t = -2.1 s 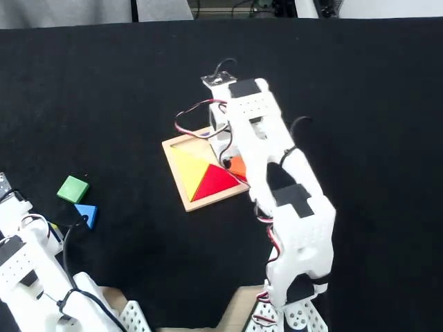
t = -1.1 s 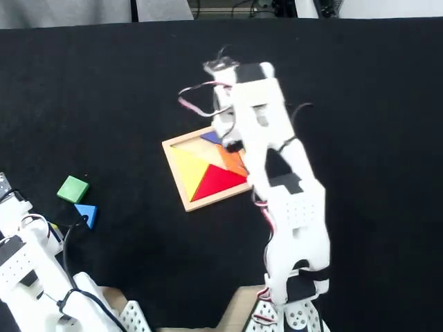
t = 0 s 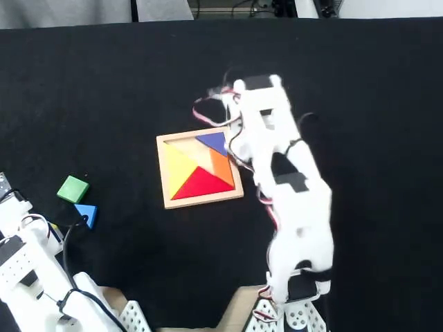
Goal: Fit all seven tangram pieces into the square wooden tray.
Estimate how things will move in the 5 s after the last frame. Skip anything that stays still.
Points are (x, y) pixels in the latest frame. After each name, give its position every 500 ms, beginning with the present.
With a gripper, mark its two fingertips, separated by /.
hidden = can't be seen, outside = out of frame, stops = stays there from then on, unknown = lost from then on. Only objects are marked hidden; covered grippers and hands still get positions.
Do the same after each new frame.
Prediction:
small tan triangle: hidden hidden (249, 124) (253, 128) (259, 136) (263, 140) hidden hidden hidden hidden (261, 142)
right gripper: (242, 147)/(234, 150) (255, 135)/(245, 141) (269, 123)/(257, 131) (274, 122)/(260, 131) (272, 129)/(257, 136) (269, 135)/(252, 141) (265, 139)/(248, 144) (266, 139)/(250, 143) (268, 138)/(252, 143) stops

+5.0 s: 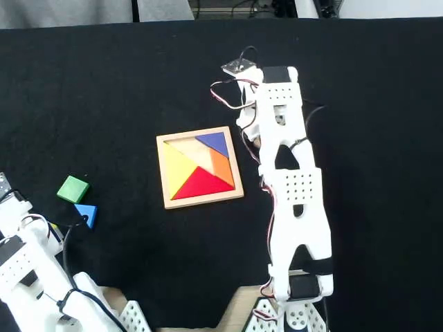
small tan triangle: (261, 142) (255, 133) (255, 133) hidden hidden hidden (255, 129) (225, 143) (208, 153) (208, 159) (207, 163)
right gripper: (267, 135)/(251, 142) (270, 118)/(253, 126) (264, 122)/(244, 130) (259, 127)/(239, 135) (258, 127)/(242, 135) (259, 124)/(243, 132) (260, 120)/(244, 127) (230, 136)/(212, 139) (213, 146)/(195, 149) (212, 151)/(194, 155) (211, 155)/(194, 158)

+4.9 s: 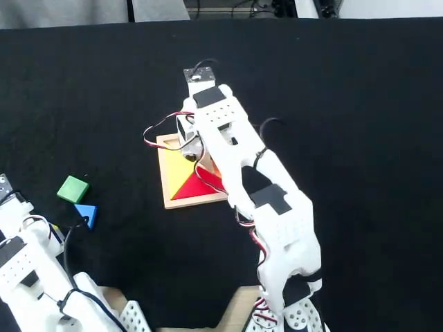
left gripper: (50, 243)/(54, 241) (50, 243)/(54, 241) (50, 243)/(54, 241) (49, 237)/(53, 234) (48, 231)/(53, 228) (46, 206)/(55, 204) (53, 183)/(73, 187) (68, 203)/(100, 215) (68, 209)/(102, 213) (59, 185)/(90, 190) (56, 188)/(82, 194)
right gripper: (211, 155)/(194, 158) (211, 155)/(193, 158) (201, 149)/(185, 155) (221, 139)/(204, 144) (240, 128)/(224, 134) (261, 128)/(246, 133) (275, 145)/(261, 148) (274, 162)/(260, 165) (272, 167)/(258, 171) stops

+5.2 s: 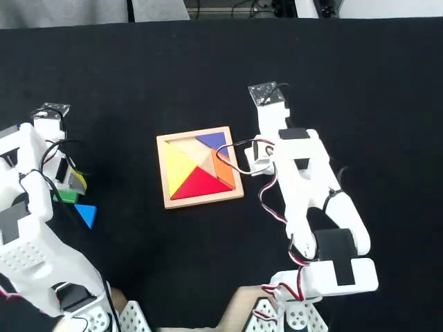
green square: (66, 192) (73, 193) (114, 179) (156, 165) (197, 151) stops
left gripper: (56, 190)/(81, 195) (62, 190)/(87, 195) (104, 175)/(128, 183) (145, 160)/(168, 171) (187, 145)/(209, 158) (187, 144)/(218, 162) (171, 133)/(200, 150) (153, 134)/(171, 144) (143, 139)/(151, 142) (160, 144)/(167, 147) (177, 149)/(184, 151)
right gripper: (272, 167)/(258, 171) (272, 167)/(258, 171) (282, 163)/(268, 166) (293, 159)/(279, 160) (303, 155)/(289, 155) stops

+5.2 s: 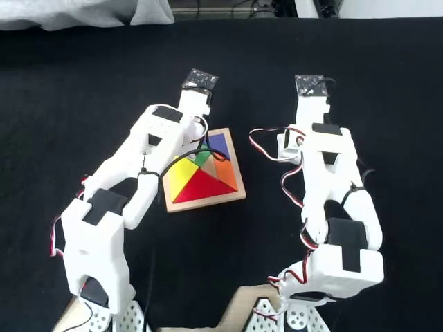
large red triangle: (203, 187) (203, 187) (203, 187) (193, 188) stops
small blue triangle: hidden (87, 214) (87, 214) (87, 214) (87, 214) (87, 214) (88, 214) (88, 213) (87, 208) hidden (127, 154)
left gripper: (183, 151)/(190, 153) (178, 142)/(185, 144) (96, 152)/(107, 154) (64, 194)/(76, 192) (70, 209)/(89, 210) (69, 221)/(101, 223) (72, 221)/(99, 213) (74, 219)/(97, 203) (84, 198)/(107, 188) (132, 140)/(147, 148) (138, 141)/(149, 151)
right gripper: (301, 158)/(287, 158) (284, 165)/(271, 167) (263, 179)/(251, 184) (252, 185)/(240, 191) (267, 177)/(255, 182) stops

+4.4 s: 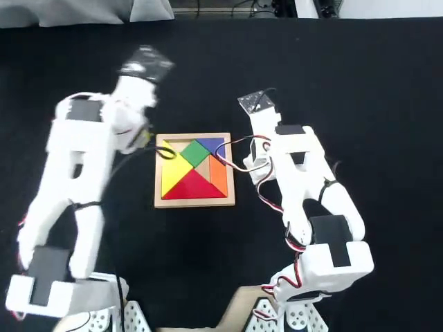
left gripper: (127, 140)/(144, 147) (150, 142)/(160, 153) (94, 140)/(107, 146) (109, 149)/(132, 170) (115, 149)/(136, 171) (117, 149)/(134, 166) (118, 149)/(133, 162) (119, 139)/(139, 154) (119, 147)/(139, 177) (120, 147)/(129, 161) (140, 144)/(147, 158)

